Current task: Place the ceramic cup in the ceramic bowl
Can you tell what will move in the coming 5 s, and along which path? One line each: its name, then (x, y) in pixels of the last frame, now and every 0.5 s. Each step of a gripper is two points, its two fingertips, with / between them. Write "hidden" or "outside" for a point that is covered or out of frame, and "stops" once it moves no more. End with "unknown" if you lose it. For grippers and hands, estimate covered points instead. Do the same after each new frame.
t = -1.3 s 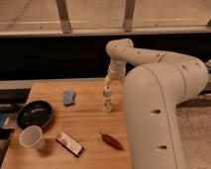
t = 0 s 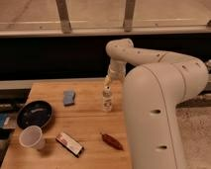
robot's right gripper: (105, 90)/(122, 88) (105, 90)/(122, 88) (98, 88)/(115, 85) (81, 91)/(98, 84) (66, 103)/(82, 93) (46, 112)/(63, 99) (48, 112)/(64, 99) (37, 116)/(52, 102) (30, 129)/(45, 112) (32, 137)/(47, 121) (33, 141)/(42, 131)

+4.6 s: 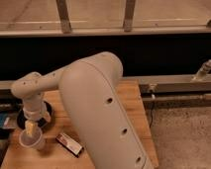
translucent white cup: (32, 138) (32, 138) (30, 136) (28, 125) (27, 112) (28, 112) (30, 113) (31, 113) (33, 112) (36, 111) (36, 110)
robot's right gripper: (31, 140)/(46, 124) (34, 140)/(41, 132) (36, 133)/(37, 132) (33, 121)/(34, 119) (32, 105)/(33, 104) (35, 106)/(36, 105) (36, 109)/(37, 108) (33, 114)/(40, 107) (29, 117)/(46, 102) (30, 115)/(46, 100) (33, 106)/(52, 90)

